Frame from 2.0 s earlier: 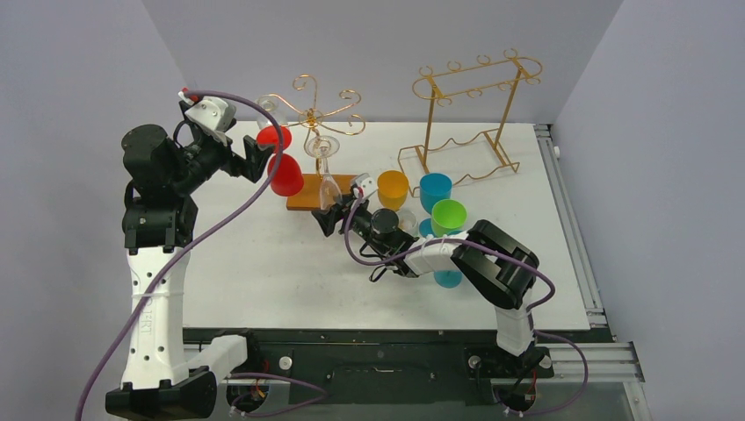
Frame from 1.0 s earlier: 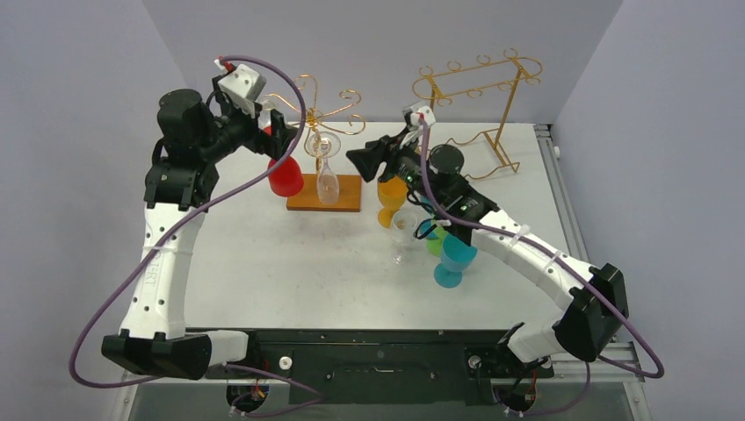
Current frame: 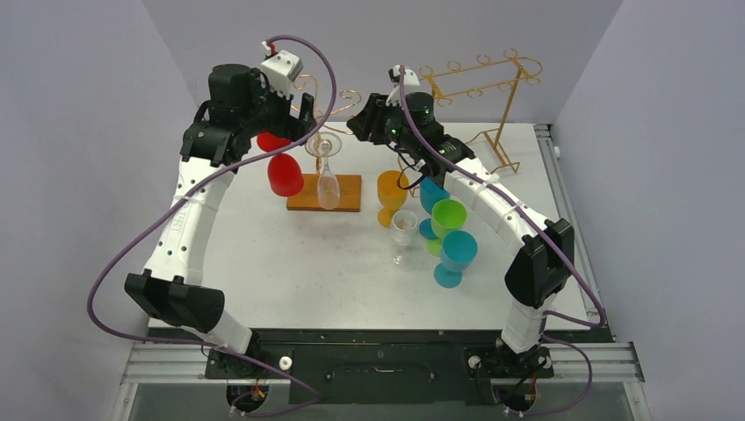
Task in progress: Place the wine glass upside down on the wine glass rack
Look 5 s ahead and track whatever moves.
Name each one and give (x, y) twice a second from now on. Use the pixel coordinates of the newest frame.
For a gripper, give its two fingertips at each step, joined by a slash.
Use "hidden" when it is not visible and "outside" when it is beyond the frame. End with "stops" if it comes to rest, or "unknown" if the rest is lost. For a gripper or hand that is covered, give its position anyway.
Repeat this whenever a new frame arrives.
robot's left gripper: (283, 107)/(315, 123) (287, 111)/(312, 124) (299, 114)/(310, 120) (303, 115)/(313, 120) (303, 118)/(309, 121) (307, 121)/(312, 123) stops
robot's right gripper: (350, 124)/(362, 123) (349, 124)/(358, 124) (348, 125)/(357, 125) (346, 128)/(356, 128) (342, 135)/(352, 135) (348, 141)/(359, 141) (363, 121)/(377, 122) (355, 119)/(366, 120) (352, 143)/(357, 143) (358, 147)/(363, 147) (374, 125)/(385, 125)

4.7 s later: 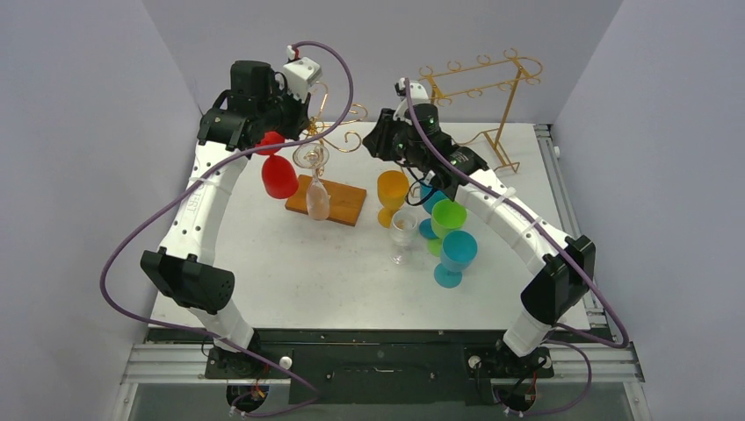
clear champagne flute: (315, 183) (315, 180) (313, 181) (308, 185) (306, 185) (307, 184) (308, 184) (303, 182) (289, 178) (274, 171) (275, 170)
red wine glass: (277, 167) (276, 167) (275, 167) (274, 167) (272, 167) (272, 167) (273, 167) (272, 163) (269, 154) (266, 144) (265, 144)
robot's left gripper: (307, 122)/(309, 123) (307, 123)/(309, 124) (307, 123)/(308, 124) (305, 125)/(306, 125) (304, 125)/(305, 126) (304, 125)/(306, 126) (305, 125)/(306, 126) (306, 123)/(307, 124) (301, 122)/(302, 123) (296, 121)/(298, 123) (285, 105)/(314, 127)
robot's right gripper: (365, 141)/(372, 141) (368, 122)/(379, 122) (347, 139)/(354, 138) (342, 146)/(350, 145) (351, 148)/(364, 146) (361, 118)/(381, 118) (355, 117)/(364, 118) (358, 120)/(365, 122) (354, 137)/(360, 138) (349, 145)/(354, 146) (350, 147)/(353, 147)

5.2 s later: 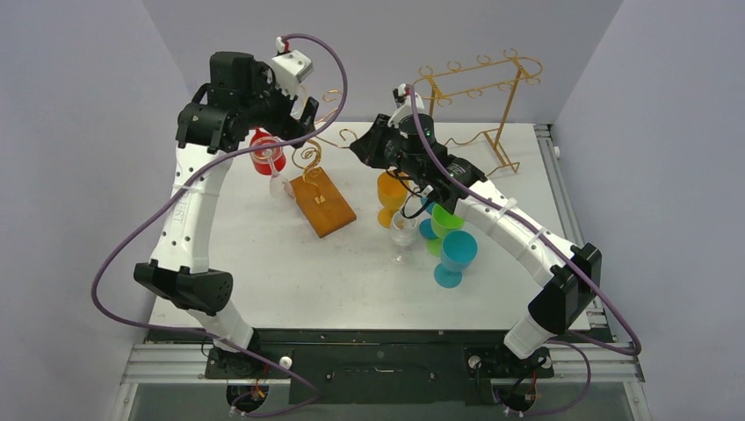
blue wine glass: (434, 202) (434, 202) (434, 202) (434, 202) (434, 202) (434, 202) (434, 202) (434, 202) (434, 202) (436, 201) (441, 186)
robot's left gripper: (282, 106)/(314, 130) (264, 106)/(300, 130) (234, 116)/(273, 132) (222, 122)/(263, 139) (224, 127)/(264, 143) (226, 130)/(265, 147) (226, 131)/(266, 148) stops
robot's right gripper: (351, 146)/(355, 146) (359, 150)/(364, 150) (395, 175)/(427, 176) (400, 194)/(434, 191) (407, 208)/(422, 205) (423, 191)/(438, 189) (433, 208)/(449, 206) (432, 197)/(446, 196) (416, 173)/(430, 172) (418, 190)/(428, 188) (428, 180)/(430, 179)

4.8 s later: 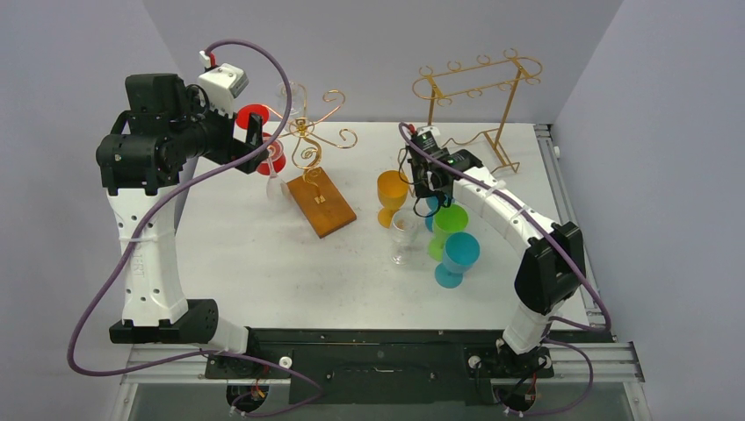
blue wine glass: (438, 199) (436, 162) (402, 142) (344, 144) (336, 147) (331, 153) (318, 161) (314, 189) (307, 190) (313, 184) (330, 176)
robot's left gripper: (228, 135)/(267, 153) (232, 136)/(270, 153) (249, 141)/(284, 161) (276, 148)/(303, 166) (289, 147)/(295, 151) (289, 141)/(290, 141) (269, 121)/(271, 122) (284, 141)/(285, 143) (286, 141)/(287, 144) (288, 142)/(289, 145) (256, 104)/(291, 151)
robot's right gripper: (425, 191)/(427, 191) (435, 151)/(438, 150) (405, 134)/(408, 134) (338, 142)/(341, 141) (340, 150)/(342, 148) (334, 166)/(342, 161) (382, 164)/(413, 144) (328, 207)/(347, 180) (317, 220)/(329, 195) (308, 216)/(321, 194) (323, 204)/(342, 187)

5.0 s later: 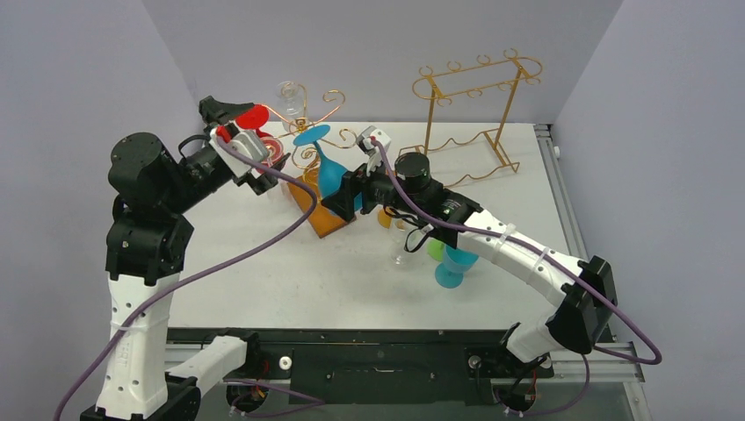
blue wine glass: (332, 176) (329, 173) (321, 176) (309, 186) (315, 186) (318, 186) (317, 189) (315, 187) (313, 176) (313, 182) (314, 186)
robot's left gripper: (254, 105)/(289, 151) (231, 134)/(269, 162) (223, 154)/(251, 167) (229, 158)/(246, 166) (229, 158)/(245, 165) (217, 145)/(240, 156) (224, 135)/(249, 148) (264, 139)/(285, 156) (292, 153)/(307, 171) (292, 147)/(306, 165) (272, 127)/(290, 144)
robot's right gripper: (323, 202)/(342, 184) (321, 196)/(342, 181) (313, 197)/(333, 182) (302, 208)/(321, 191) (305, 212)/(323, 195) (304, 210)/(326, 193) (305, 216)/(328, 198) (304, 221)/(328, 204) (307, 230)/(331, 213) (315, 249)/(339, 229) (349, 172)/(372, 158)

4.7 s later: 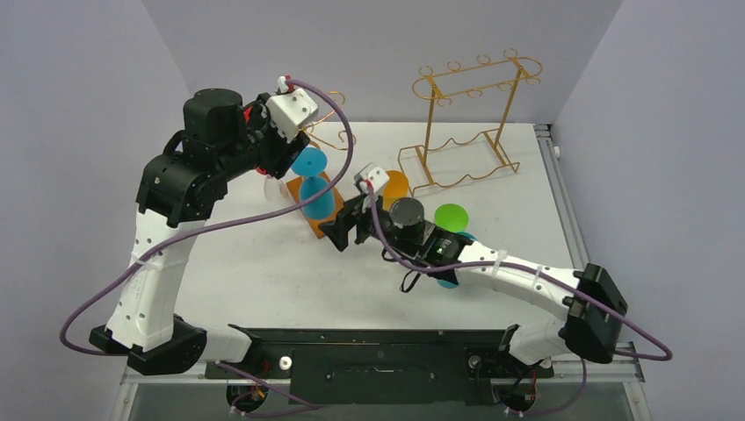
red wine glass: (263, 142) (263, 142) (263, 142) (263, 142) (263, 142) (267, 141) (273, 138) (284, 129) (299, 123) stops
clear wine glass: hidden hidden hidden hidden hidden (304, 108) (308, 108) (322, 107) (339, 107) stops
blue wine glass: (314, 186) (314, 186) (314, 186) (314, 186) (314, 187) (310, 189) (302, 191) (294, 189) (291, 183) stops
robot's left gripper: (283, 130)/(299, 148) (274, 122)/(293, 137) (294, 115)/(311, 123) (289, 119)/(302, 123) (292, 127)/(303, 130) (294, 128)/(302, 131) (291, 129)/(298, 132) (301, 128)/(308, 131) (308, 126)/(315, 129) (308, 123)/(315, 127) (303, 117)/(310, 121)
robot's right gripper: (321, 223)/(344, 203) (365, 141)/(388, 133) (350, 141)/(368, 136) (349, 134)/(360, 132) (344, 136)/(350, 136) (345, 139)/(348, 139) (339, 145)/(342, 145) (342, 154)/(345, 155) (335, 166)/(342, 168) (359, 164)/(372, 166) (366, 121)/(377, 125)

